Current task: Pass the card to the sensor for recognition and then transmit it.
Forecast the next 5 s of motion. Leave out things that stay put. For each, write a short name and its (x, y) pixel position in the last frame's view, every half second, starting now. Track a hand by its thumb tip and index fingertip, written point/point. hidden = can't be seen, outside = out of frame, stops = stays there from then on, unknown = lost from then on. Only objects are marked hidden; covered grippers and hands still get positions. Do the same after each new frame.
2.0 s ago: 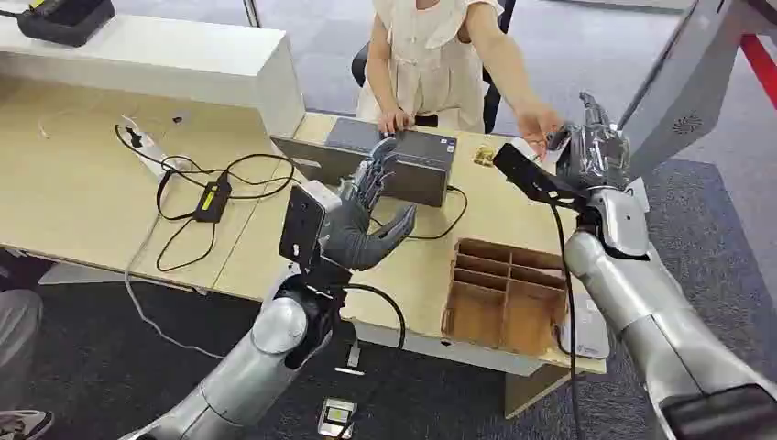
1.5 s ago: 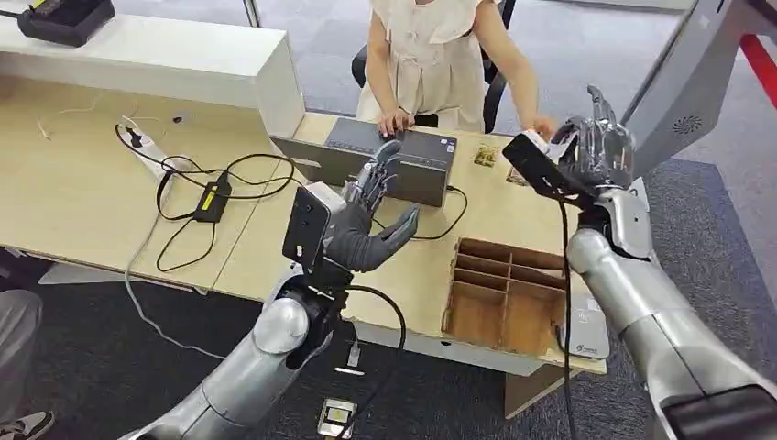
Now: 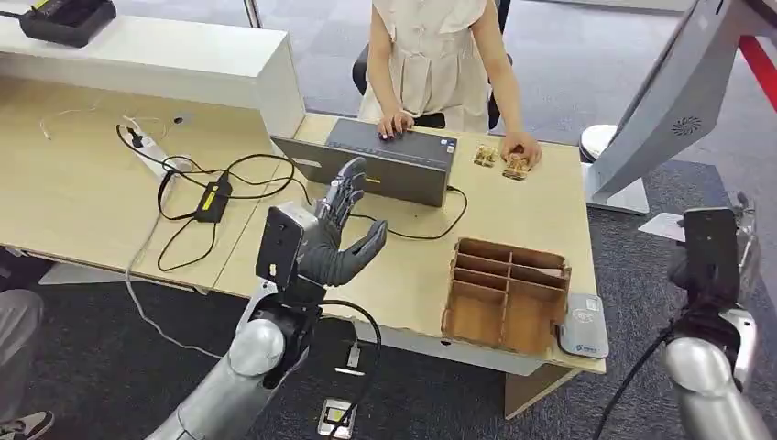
white card: (665, 227) (617, 253) (591, 275) (596, 281) (617, 284) (612, 297) hidden hidden hidden (623, 275) (643, 232)
left robot hand: (384, 222)/(363, 160) (391, 214)/(369, 150) (396, 212)/(375, 147) (396, 212)/(376, 148) (396, 218)/(375, 154) (395, 224)/(375, 160) stops
right robot hand: (687, 237)/(704, 219) (640, 258)/(652, 232) (612, 272)/(623, 249) (617, 277)/(628, 255) (636, 281)/(648, 260) (629, 290)/(641, 270) (617, 303)/(629, 284) (617, 302)/(631, 283) (628, 290)/(642, 271) (638, 278)/(654, 259) (665, 234)/(683, 210)
human hand on the right: (504, 154)/(524, 164) (503, 154)/(522, 164) (503, 154)/(523, 164) (501, 154)/(523, 164) (501, 154)/(523, 164) (501, 154)/(523, 164) (501, 154)/(523, 164) (502, 154)/(523, 164) (502, 154)/(524, 164) (502, 154)/(524, 164) (535, 133)/(553, 151)

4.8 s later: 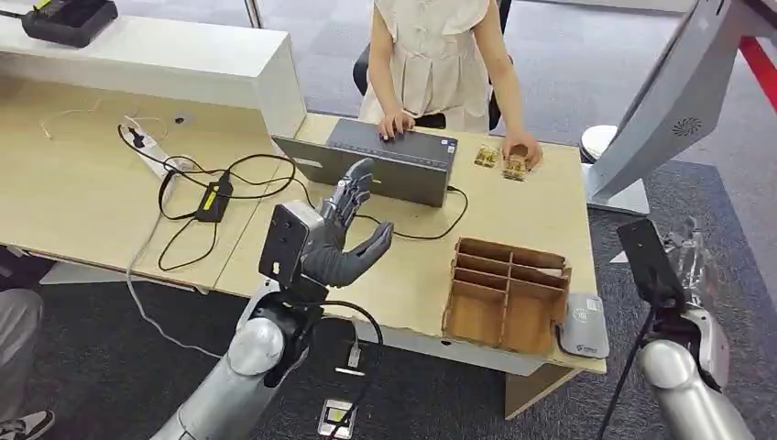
white card: (631, 256) (662, 194) (622, 137) (598, 145) (591, 153) hidden hidden (516, 159) (514, 161) stops
left robot hand: (390, 224)/(370, 160) (396, 226)/(376, 160) (431, 231)/(420, 159) (437, 231)/(426, 160) (438, 231)/(427, 161) (435, 231)/(424, 163) (423, 232)/(410, 167) (409, 233)/(393, 171) (410, 233)/(395, 169) (411, 231)/(396, 166) (413, 229)/(399, 163)
right robot hand: (652, 258)/(669, 236) (684, 199)/(703, 171) (653, 137)/(673, 112) (617, 142)/(636, 118) (605, 148)/(624, 125) (585, 164)/(617, 123) (565, 164)/(605, 125) (546, 159)/(591, 129) (542, 216)/(582, 163) (536, 263)/(571, 191) (517, 270)/(546, 201)
human hand on the right: (504, 154)/(527, 165) (582, 101)/(591, 130) (597, 108)/(612, 142) (592, 118)/(603, 148) (588, 126)/(594, 154) (592, 131)/(595, 158) (554, 140)/(566, 157) (505, 152)/(528, 156) (503, 153)/(525, 158) stops

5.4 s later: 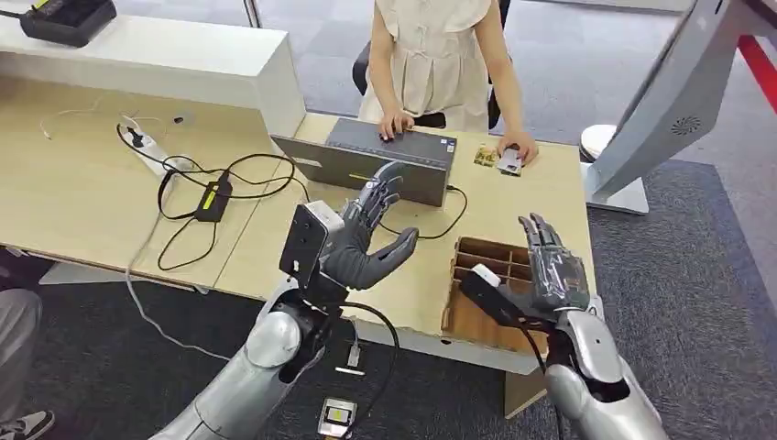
right robot hand: (495, 282)/(522, 219) (490, 285)/(515, 222) (503, 282)/(531, 219) (544, 270)/(580, 210) (535, 270)/(566, 213) (525, 270)/(553, 216) (519, 270)/(546, 216) (523, 269)/(542, 227) (530, 268)/(536, 247) (541, 257)/(546, 237) (573, 226)/(577, 206)

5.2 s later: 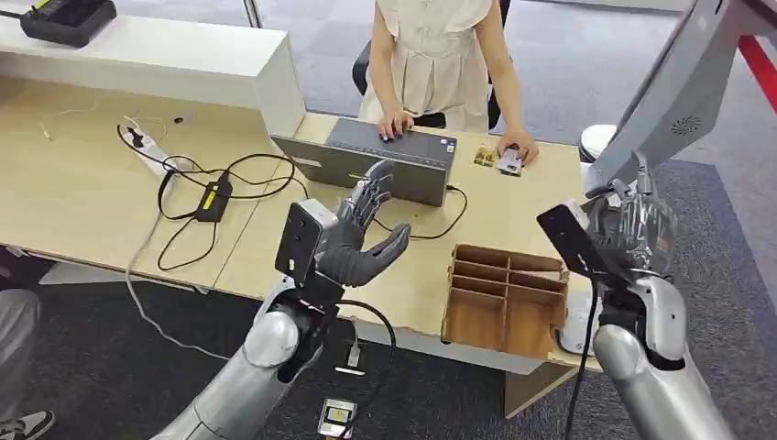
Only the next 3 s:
left robot hand: (407, 226)/(391, 162) (419, 222)/(404, 158) (461, 244)/(453, 174) (459, 244)/(450, 175) (456, 243)/(446, 177) (446, 244)/(433, 181) (427, 237)/(410, 177)
right robot hand: (586, 214)/(589, 193) (596, 197)/(596, 177) (601, 107)/(612, 88) (576, 124)/(586, 106) (551, 141)/(560, 124) (526, 136)/(555, 101) (538, 147)/(588, 112)
human hand on the right: (499, 151)/(520, 158) (517, 134)/(534, 154) (563, 126)/(560, 164) (560, 128)/(555, 160) (557, 129)/(551, 156) (526, 142)/(528, 158) (506, 148)/(516, 159)

